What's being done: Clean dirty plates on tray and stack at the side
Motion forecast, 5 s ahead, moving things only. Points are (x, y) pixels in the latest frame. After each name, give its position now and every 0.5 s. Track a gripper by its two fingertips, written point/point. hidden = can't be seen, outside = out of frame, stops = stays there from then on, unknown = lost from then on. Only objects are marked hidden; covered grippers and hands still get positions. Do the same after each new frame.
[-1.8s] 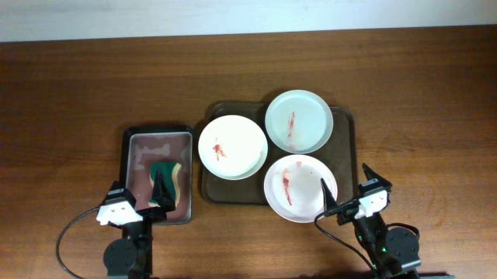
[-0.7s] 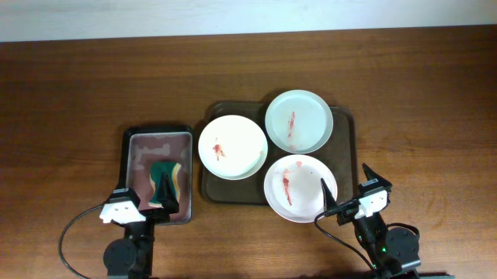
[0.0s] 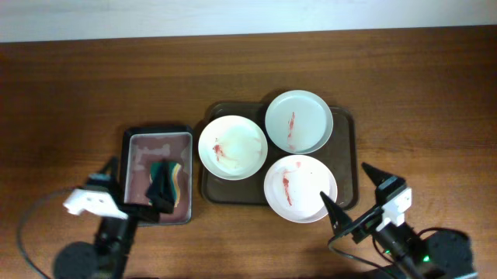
cream plate: (233, 147) (233, 147) (233, 147) (233, 149) (238, 157) (239, 155) stops
green and yellow sponge: (165, 184) (165, 185) (165, 185) (165, 185) (165, 185) (165, 185) (165, 185) (165, 188) (165, 191) (162, 184) (212, 150)
robot's left gripper: (121, 158)/(168, 162) (154, 164)/(185, 158) (150, 161)/(190, 160) (180, 156)/(215, 158) (191, 155)/(214, 154) (150, 182)/(168, 176) (161, 184)/(168, 182) (151, 175)/(179, 168) (166, 187)/(166, 187) (161, 176)/(161, 176) (198, 129)/(198, 129)
robot's right gripper: (323, 190)/(361, 163) (291, 153)/(322, 145) (242, 141)/(270, 132) (259, 151)/(273, 149) (269, 153)/(269, 152) (274, 152)/(274, 152) stops

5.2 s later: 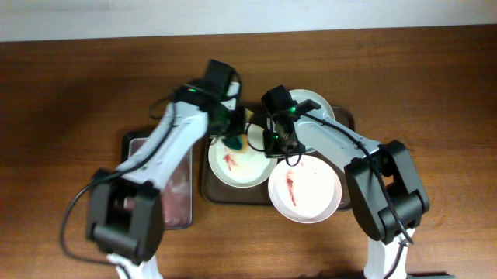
cream plate: (242, 155) (244, 155) (245, 157) (245, 160) (246, 155) (247, 151) (248, 147) (256, 149) (261, 142) (261, 137) (258, 136)
pale blue plate: (301, 121) (303, 121) (304, 121) (306, 121) (308, 120) stops
green and yellow sponge: (238, 133) (248, 153) (241, 152) (240, 156) (233, 149) (226, 142) (218, 133) (171, 138) (151, 176) (153, 173) (153, 172)
robot's left gripper: (238, 129)/(238, 129) (248, 150)/(248, 150) (246, 150)/(246, 150) (234, 159)/(234, 159) (240, 153)/(240, 153) (239, 153)/(239, 153) (217, 128)/(217, 128) (176, 132)/(176, 132) (151, 173)/(152, 173) stops
robot's right gripper: (276, 152)/(276, 152) (277, 153)/(277, 153) (279, 154)/(279, 154) (278, 156)/(279, 156) (282, 151)/(282, 151) (281, 152)/(281, 152) (282, 153)/(282, 153) (288, 141)/(288, 141) (290, 125)/(291, 125) (282, 124)/(282, 124) (277, 122)/(277, 122)

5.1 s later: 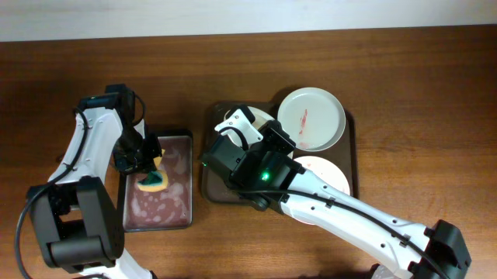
cream plate: (257, 136) (257, 138) (273, 137) (326, 115) (257, 132) (247, 135) (305, 126) (405, 122) (408, 144) stops
robot's left gripper: (153, 170)/(153, 170) (153, 170)/(153, 170) (154, 173)/(154, 173) (154, 174)/(154, 174) (154, 174)/(154, 174) (154, 174)/(154, 174) (154, 174)/(154, 174) (154, 174)/(154, 174) (154, 174)/(154, 174) (151, 167)/(151, 166) (160, 189)/(160, 189)
robot's right gripper: (277, 122)/(277, 122) (276, 123)/(276, 123) (300, 120)/(301, 120) (365, 119)/(366, 119) (277, 119)/(277, 119) (269, 125)/(269, 125) (307, 109)/(307, 109) (457, 150)/(457, 150) (423, 159)/(436, 171) (357, 143)/(377, 147) (339, 188)/(361, 192)

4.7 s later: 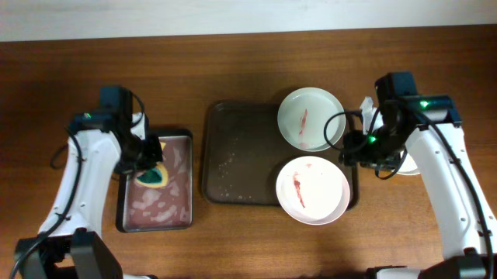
pinkish white plate: (313, 191) (303, 183) (293, 175) (263, 167) (263, 167) (263, 169) stops
pale blue plate: (311, 119) (311, 119) (311, 119) (311, 119) (311, 119) (311, 119) (311, 119) (312, 119) (315, 118) (319, 117) (323, 115)
green and yellow sponge: (153, 167) (156, 178) (160, 189) (160, 189) (159, 189) (190, 160) (246, 155) (254, 167) (248, 170) (256, 173) (264, 175)
small metal pan of soapy water: (156, 179) (156, 182) (156, 184) (156, 184) (157, 189) stops
robot's left gripper: (153, 162)/(153, 162) (160, 190)/(160, 190) (159, 186)/(159, 186) (159, 186)/(159, 185) (160, 182)/(160, 182) (168, 147)/(168, 147) (256, 150)/(256, 150) (266, 167)/(266, 167) (246, 161)/(246, 161) (277, 161)/(277, 161) (281, 176)/(281, 176)
robot's right gripper: (340, 161)/(362, 163) (342, 196)/(355, 199) (327, 172)/(327, 172) (291, 168)/(299, 169) (293, 164)/(305, 161) (296, 166)/(296, 166) (297, 165)/(297, 165) (299, 166)/(299, 166) (296, 166)/(296, 166) (309, 163)/(310, 163) (305, 165)/(305, 165)

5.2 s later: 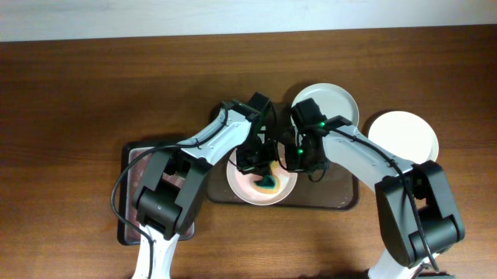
pinkish white plate: (262, 172) (264, 172) (268, 170) (252, 159) (239, 150) (240, 152) (244, 160) (247, 163) (248, 167) (254, 154) (261, 141)
green and yellow sponge: (267, 176) (265, 178) (275, 181) (240, 164) (214, 146) (223, 131) (241, 150) (241, 154) (214, 157) (194, 172) (174, 186)
robot's left gripper: (267, 177)/(267, 177) (252, 177)/(252, 177) (278, 179)/(278, 179) (238, 173)/(238, 173) (213, 139)/(213, 139) (225, 127)/(225, 127) (243, 147)/(243, 147) (241, 152)/(241, 152) (216, 153)/(216, 153) (169, 185)/(170, 185) (159, 186)/(177, 180)
robot's right gripper: (295, 166)/(295, 166) (292, 166)/(292, 166) (299, 164)/(299, 164) (288, 166)/(288, 166) (296, 167)/(297, 167) (270, 146)/(278, 147) (277, 161)/(277, 161) (280, 162)/(280, 162) (280, 164)/(281, 164) (294, 141)/(294, 141) (288, 123)/(288, 123)

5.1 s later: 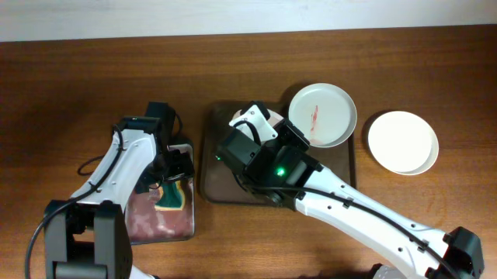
pinkish white plate: (262, 138) (273, 133) (274, 131) (275, 132) (294, 131) (376, 120) (421, 119) (410, 133) (404, 142) stops
pale blue plate: (323, 115) (323, 115) (323, 115) (323, 115) (323, 115) (323, 115) (323, 115) (323, 115) (323, 114) (309, 128) (283, 157)
robot's right gripper: (289, 123)/(289, 123) (295, 120)/(295, 120) (291, 119)/(292, 119) (292, 119)/(292, 119) (297, 119)/(297, 119) (346, 104)/(346, 104) (442, 157)/(443, 157) (341, 108)/(376, 115) (348, 112)/(358, 113) (343, 137)/(343, 137) (305, 143)/(321, 142)

